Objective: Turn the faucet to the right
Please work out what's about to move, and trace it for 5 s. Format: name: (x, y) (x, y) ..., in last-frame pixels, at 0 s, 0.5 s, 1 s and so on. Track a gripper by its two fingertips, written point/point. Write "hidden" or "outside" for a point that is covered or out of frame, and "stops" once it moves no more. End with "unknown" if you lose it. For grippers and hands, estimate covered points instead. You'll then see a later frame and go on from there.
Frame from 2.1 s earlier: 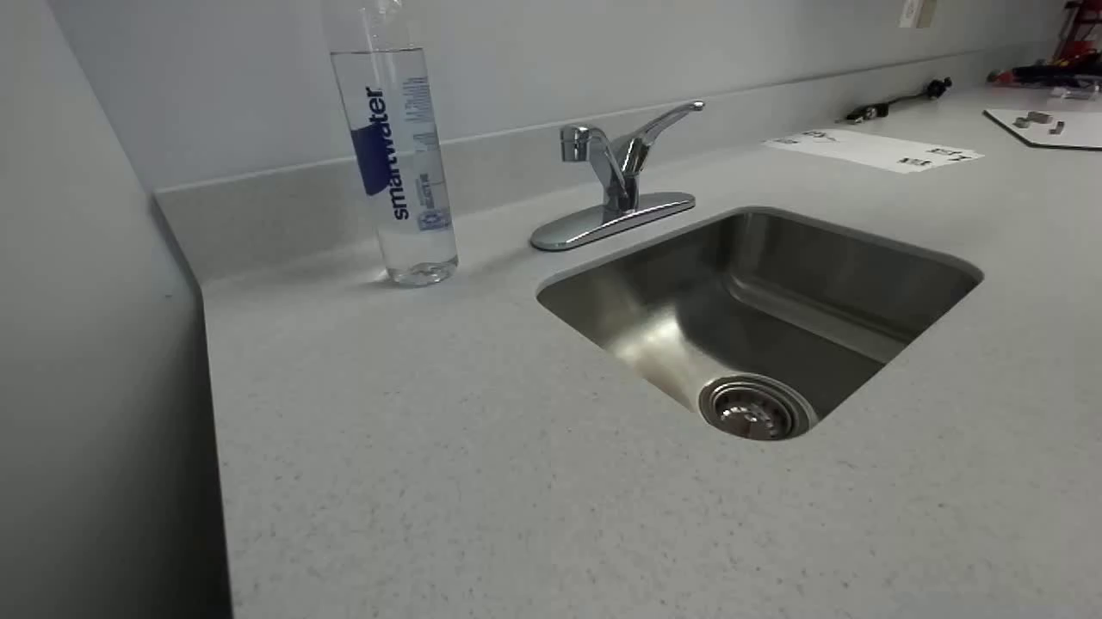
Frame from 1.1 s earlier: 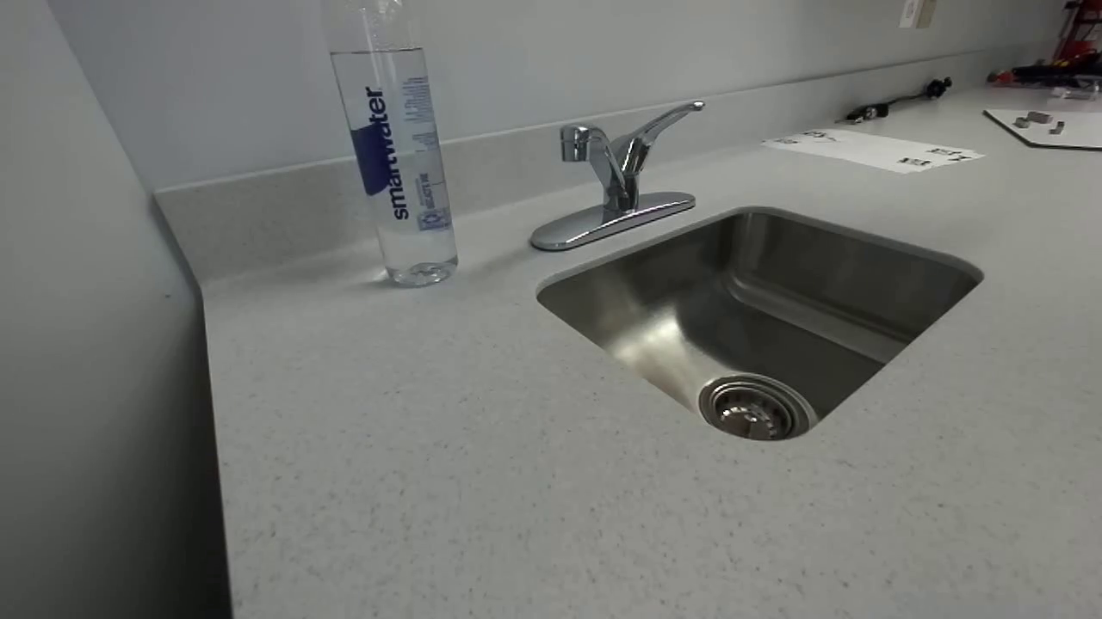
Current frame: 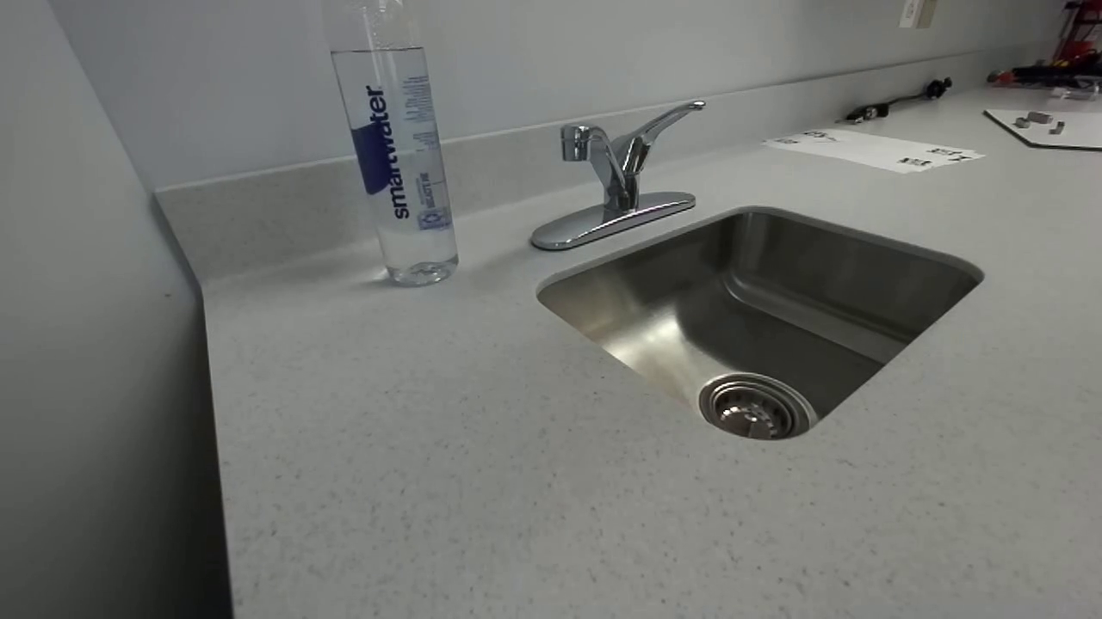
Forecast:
chrome faucet spout: (598, 156) (598, 156) (598, 156) (598, 156) (598, 156) (598, 156) (598, 156) (598, 156) (599, 156) (603, 157) (648, 154)
gripper: outside (1051, 10)/outside (1051, 10)/outside (1008, 43)/(1031, 29) (892, 107)/(891, 110) (777, 86)/(746, 79) (654, 41)/(601, 20) (576, 104)/(515, 95) (557, 137)/(493, 131) (568, 157)/(504, 152) (612, 159)/(552, 158)

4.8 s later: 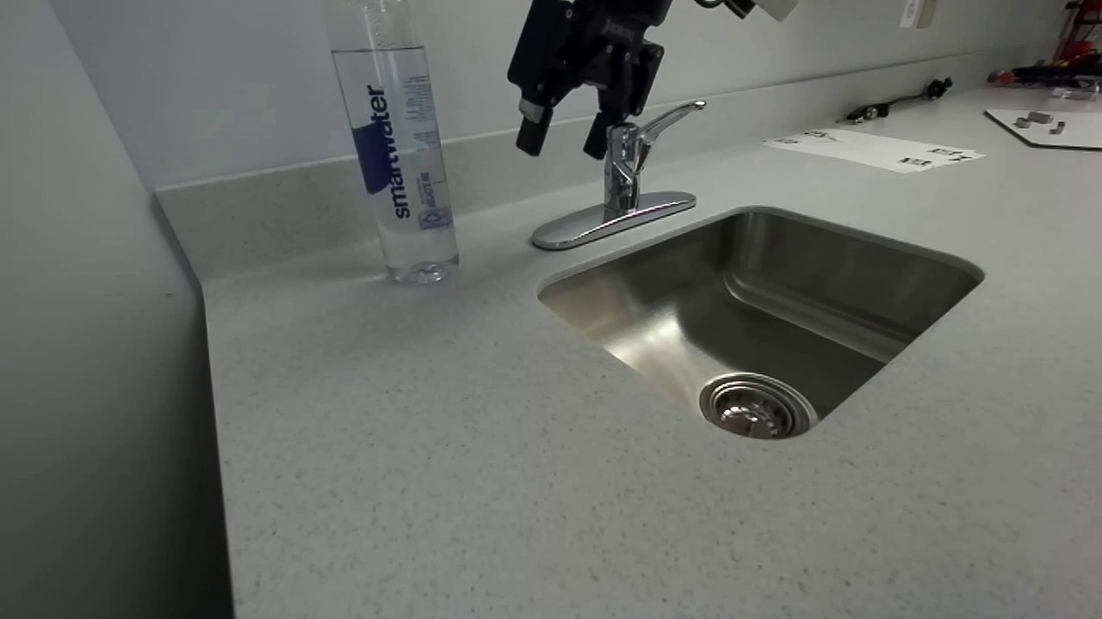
chrome faucet spout: (625, 158) (682, 148) (710, 142) (723, 139) (728, 134) (726, 131) (722, 130) (718, 129) (708, 129) (701, 129) (698, 129)
gripper: (590, 158)/(528, 155) (651, 159)/(598, 163) (706, 150)/(660, 158) (770, 137)/(732, 146) (798, 131)/(760, 141) (798, 125)/(755, 132) (776, 121)/(727, 126) (768, 121)/(720, 129) (757, 116)/(709, 124) (725, 95)/(677, 100) (688, 60)/(638, 60)

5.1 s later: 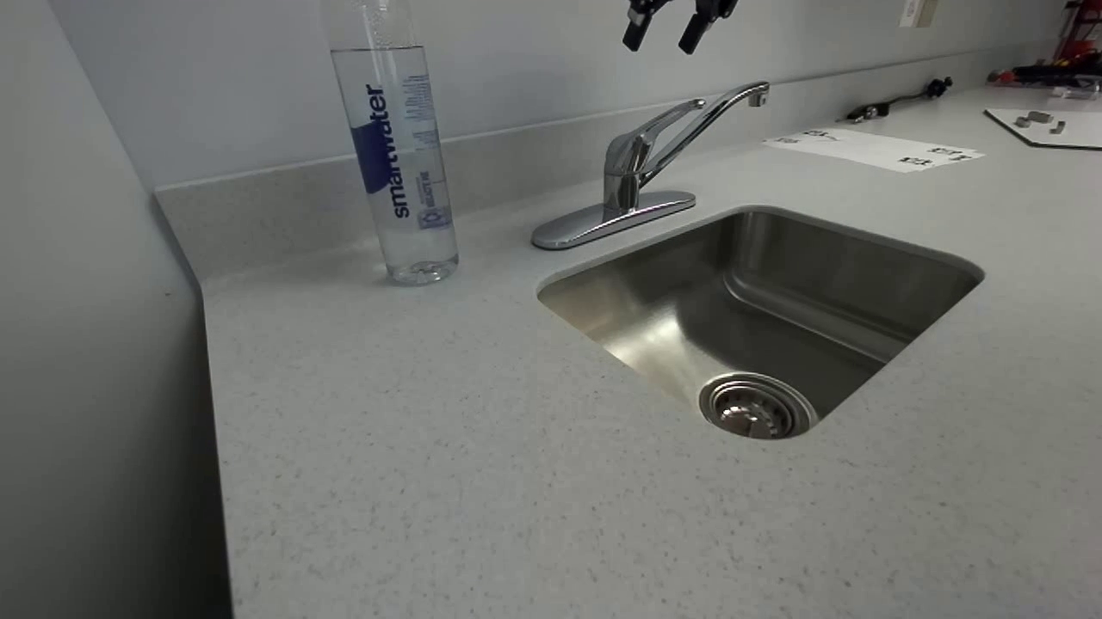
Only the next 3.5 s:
gripper: (682, 53)/(631, 51) outside outside outside outside outside stops

